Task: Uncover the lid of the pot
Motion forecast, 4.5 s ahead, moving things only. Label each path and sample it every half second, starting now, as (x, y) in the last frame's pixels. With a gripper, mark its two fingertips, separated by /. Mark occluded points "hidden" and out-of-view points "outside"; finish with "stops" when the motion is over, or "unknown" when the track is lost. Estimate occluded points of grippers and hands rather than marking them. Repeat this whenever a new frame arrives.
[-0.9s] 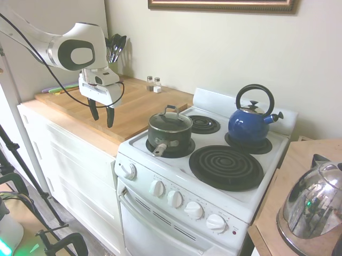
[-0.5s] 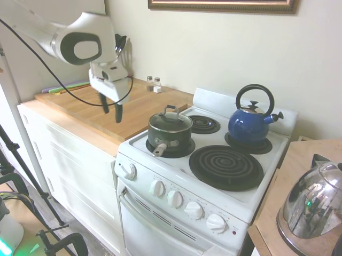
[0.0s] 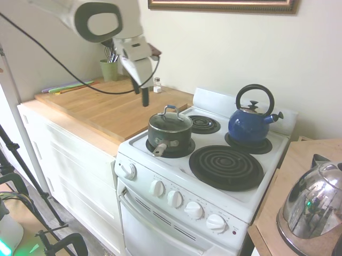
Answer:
glass pot lid: (170, 121) (170, 121) (171, 121) (171, 119) (172, 117) (153, 96) (129, 88) (128, 104) (129, 111) (130, 114)
robot gripper: (137, 93)/(145, 106) (170, 102)/(174, 115) (173, 107)/(175, 114) (172, 108)/(174, 112) (171, 107)/(172, 110) (151, 85)/(152, 87) (128, 78)/(129, 80) (128, 96)/(129, 98) (129, 103)/(131, 105) (130, 105)/(132, 107)

